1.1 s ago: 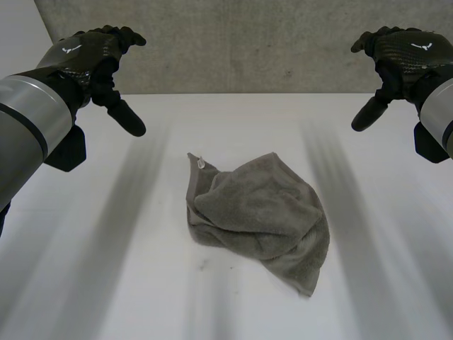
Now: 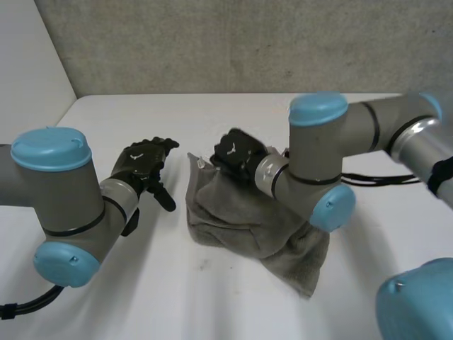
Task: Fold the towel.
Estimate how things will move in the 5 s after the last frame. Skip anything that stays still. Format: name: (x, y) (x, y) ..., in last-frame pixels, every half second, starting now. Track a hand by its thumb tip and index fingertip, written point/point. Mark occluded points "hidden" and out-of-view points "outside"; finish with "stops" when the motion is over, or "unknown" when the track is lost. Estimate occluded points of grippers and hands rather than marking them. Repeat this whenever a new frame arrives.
gray terry towel: (260, 218) (273, 219) (285, 211) (293, 170) (271, 85) (263, 198) (250, 204) (242, 205) (242, 205) (242, 205) (235, 193)
left robot hand: (172, 208)/(178, 145) (193, 222)/(205, 168) (207, 218)/(222, 174) (189, 141)/(195, 109) (112, 60)/(116, 41) (105, 173)/(113, 159) (100, 187)/(105, 144) (113, 234)/(133, 161) (145, 253)/(168, 192) (168, 233)/(183, 193) (136, 227)/(143, 193)
right robot hand: (229, 177)/(212, 161) (313, 196)/(292, 173) (384, 194)/(359, 164) (399, 110)/(378, 76) (386, 89)/(370, 57) (309, 255)/(286, 225) (338, 242)/(305, 178) (355, 268)/(324, 207) (355, 275)/(323, 212) stops

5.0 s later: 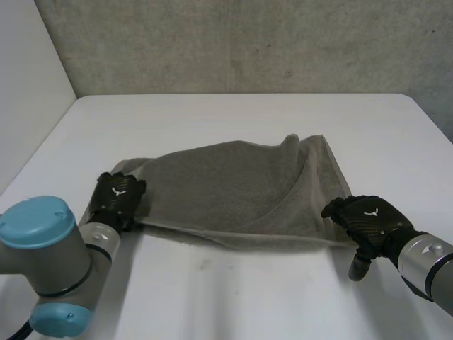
gray terry towel: (235, 193) (244, 197) (244, 197) (244, 196) (239, 188) (244, 187) (243, 169) (243, 104) (236, 100) (236, 150) (238, 171)
left robot hand: (136, 227)/(143, 193) (114, 207)/(127, 174) (114, 210)/(128, 176) (115, 212)/(129, 177) (122, 219)/(134, 184) (123, 230)/(135, 198) (88, 181)/(105, 140) outside (115, 137)/(125, 115) (121, 180)/(134, 152) (107, 215)/(123, 180)
right robot hand: (355, 278)/(323, 215) (348, 278)/(318, 215) (328, 270)/(309, 227) (323, 259)/(306, 234) (342, 233)/(328, 203) (376, 219)/(364, 191) (417, 166)/(400, 137) outside (357, 140)/(340, 117) (364, 187)/(345, 161) (371, 221)/(348, 192)

